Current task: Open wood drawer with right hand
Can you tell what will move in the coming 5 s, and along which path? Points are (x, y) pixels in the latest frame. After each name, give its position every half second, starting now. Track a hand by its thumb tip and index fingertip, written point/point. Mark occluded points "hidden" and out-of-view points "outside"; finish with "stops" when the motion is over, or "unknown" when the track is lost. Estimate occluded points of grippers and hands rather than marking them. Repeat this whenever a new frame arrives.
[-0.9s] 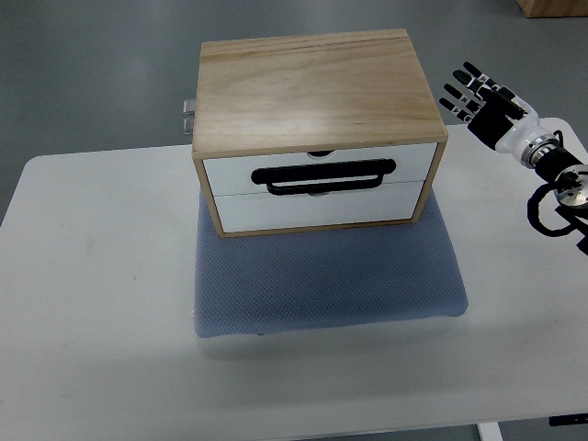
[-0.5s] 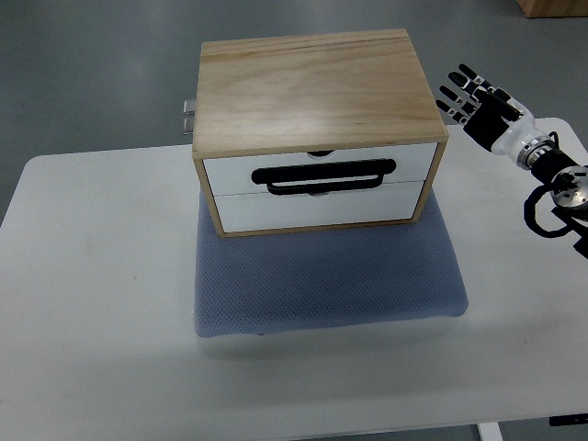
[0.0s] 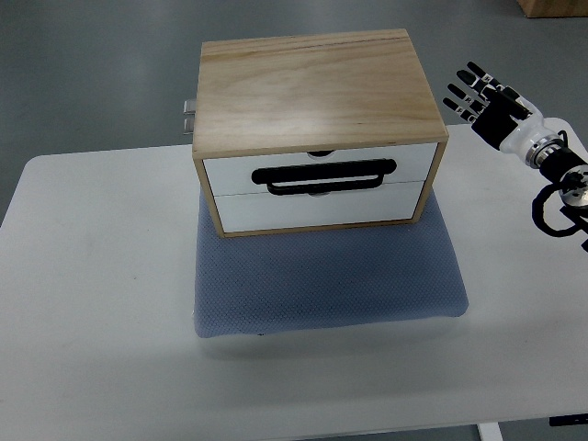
black and white robot hand: (486, 91)/(469, 62) (510, 89)/(493, 60) outside outside outside (564, 69)/(534, 5) (514, 107)/(468, 23) (472, 139)/(414, 45) (431, 177)/(367, 88) (385, 220)/(318, 140) (371, 223)/(309, 155)

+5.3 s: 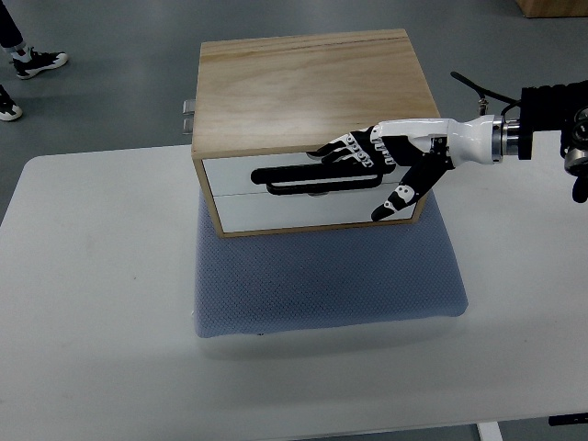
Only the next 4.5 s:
white-fronted wooden drawer with black handle: (321, 169) (321, 169) (321, 172) (321, 175) (322, 185) (325, 193) stops
black and white robot hand: (372, 218)/(312, 154) (376, 221)/(321, 157) (371, 234)/(320, 170) (373, 240)/(319, 175) (383, 263)/(318, 199) (395, 282)/(323, 218) (407, 281)/(331, 212) (428, 232)/(353, 153) (514, 100)/(459, 2) outside

